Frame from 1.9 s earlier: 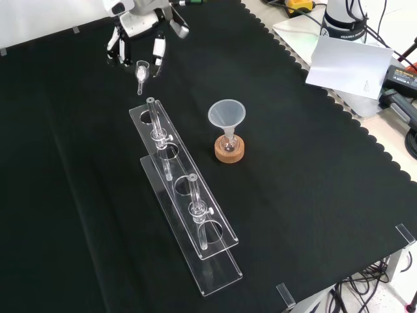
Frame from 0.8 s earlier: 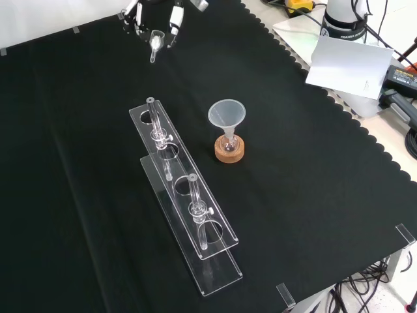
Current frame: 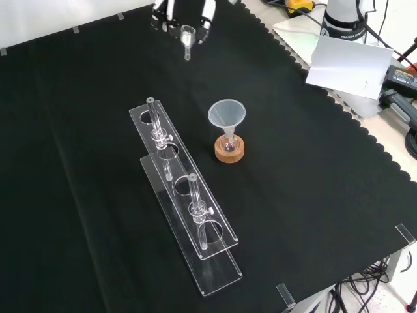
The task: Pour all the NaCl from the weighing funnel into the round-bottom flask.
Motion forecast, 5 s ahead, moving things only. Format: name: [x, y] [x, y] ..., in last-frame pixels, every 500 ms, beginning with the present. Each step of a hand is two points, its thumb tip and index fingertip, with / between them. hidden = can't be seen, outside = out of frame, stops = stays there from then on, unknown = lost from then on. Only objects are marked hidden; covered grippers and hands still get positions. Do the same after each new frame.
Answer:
clear glass weighing funnel: [188, 39] [203, 52] [211, 66] [215, 69] [218, 74] [219, 76] [218, 77] [217, 77] [216, 76] [216, 75] [218, 78]
five-fingered robot hand: [199, 42]/[178, 35] [215, 53]/[192, 48] [223, 65]/[199, 60] [226, 68]/[203, 64] [230, 72]/[206, 68] [231, 74]/[207, 70] [230, 74]/[206, 71] [229, 75]/[206, 73] [229, 74]/[205, 72] [228, 73]/[204, 71] [230, 76]/[205, 75]

